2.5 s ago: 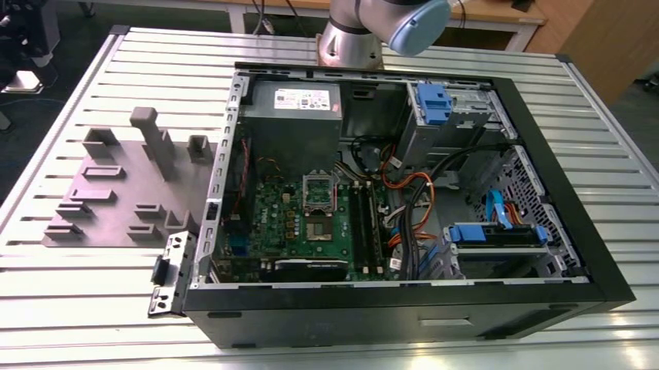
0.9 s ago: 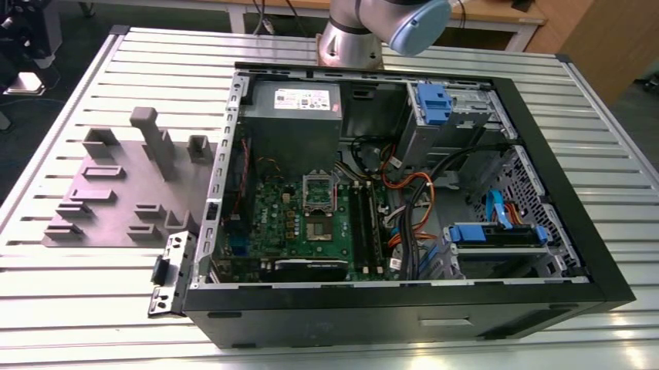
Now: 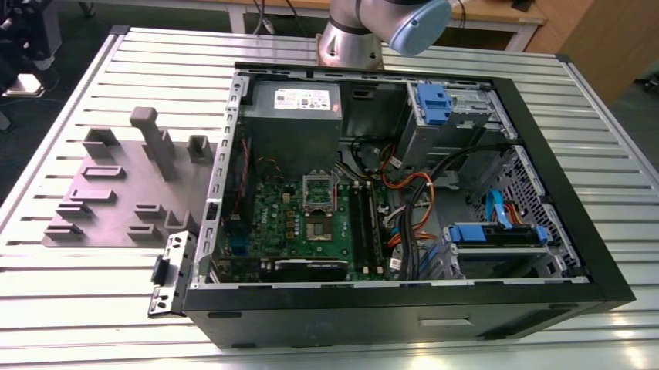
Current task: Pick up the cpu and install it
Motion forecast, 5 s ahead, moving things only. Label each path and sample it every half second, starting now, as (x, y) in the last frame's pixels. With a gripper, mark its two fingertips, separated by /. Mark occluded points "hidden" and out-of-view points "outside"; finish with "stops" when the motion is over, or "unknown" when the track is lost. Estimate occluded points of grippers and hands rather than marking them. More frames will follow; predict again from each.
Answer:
square silver CPU: (24, 85) (23, 86) (23, 87) (24, 88) (27, 88) (26, 92) (26, 94) (30, 95) (34, 97) (37, 98) (39, 98)
gripper: (54, 93)/(19, 92) (53, 94)/(17, 93) (53, 95)/(17, 94) (55, 95)/(19, 94) (57, 96)/(22, 95) (55, 100)/(19, 99) (58, 102)/(21, 101) (61, 103)/(25, 102) (63, 105)/(27, 103) (68, 105)/(32, 104) (70, 105)/(34, 104)

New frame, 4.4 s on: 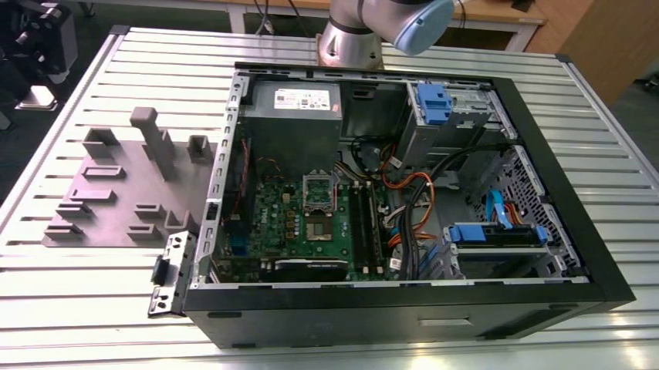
square silver CPU: (37, 98) (39, 98) (41, 98) (42, 98) (44, 98) (45, 98) (46, 98) stops
gripper: (67, 105)/(31, 104) (70, 105)/(33, 104) (71, 105)/(34, 104) (72, 105)/(36, 104) (73, 106)/(37, 104) (74, 106)/(38, 104) (75, 106)/(39, 104) stops

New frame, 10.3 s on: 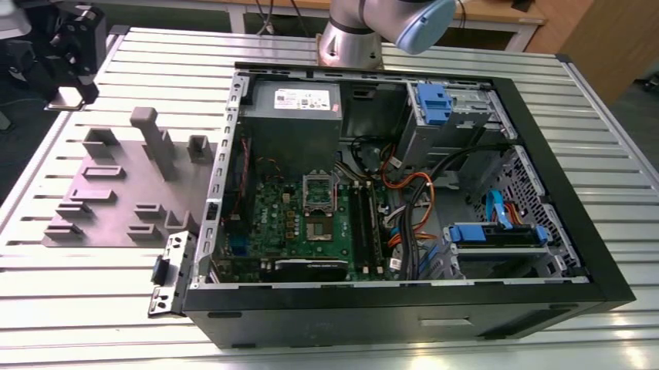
square silver CPU: (65, 98) (66, 98) (68, 98) (69, 98) (70, 98) (72, 98) (74, 98) (75, 98) stops
gripper: (94, 106)/(58, 104) (96, 106)/(60, 104) (97, 106)/(61, 104) (98, 106)/(62, 104) (99, 106)/(64, 104) (100, 106)/(65, 104) (102, 106)/(66, 104) (103, 106)/(67, 104) stops

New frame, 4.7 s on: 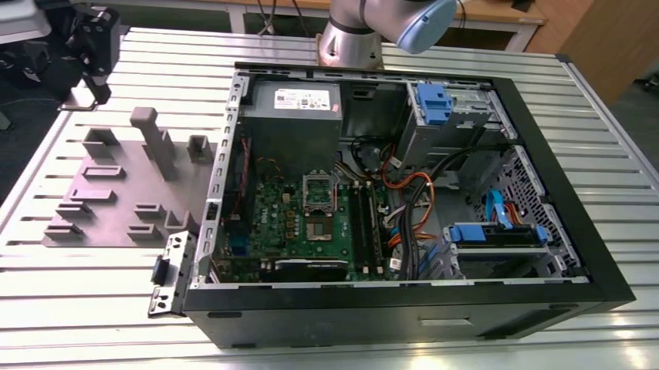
square silver CPU: (78, 98) (80, 98) (82, 98) (83, 98) (85, 98) (86, 98) (88, 98) stops
gripper: (106, 106)/(71, 104) (108, 106)/(72, 104) (109, 106)/(74, 104) (110, 106)/(75, 104) (112, 106)/(76, 104) (113, 106)/(77, 104) (114, 106)/(79, 104) (116, 106)/(80, 105) stops

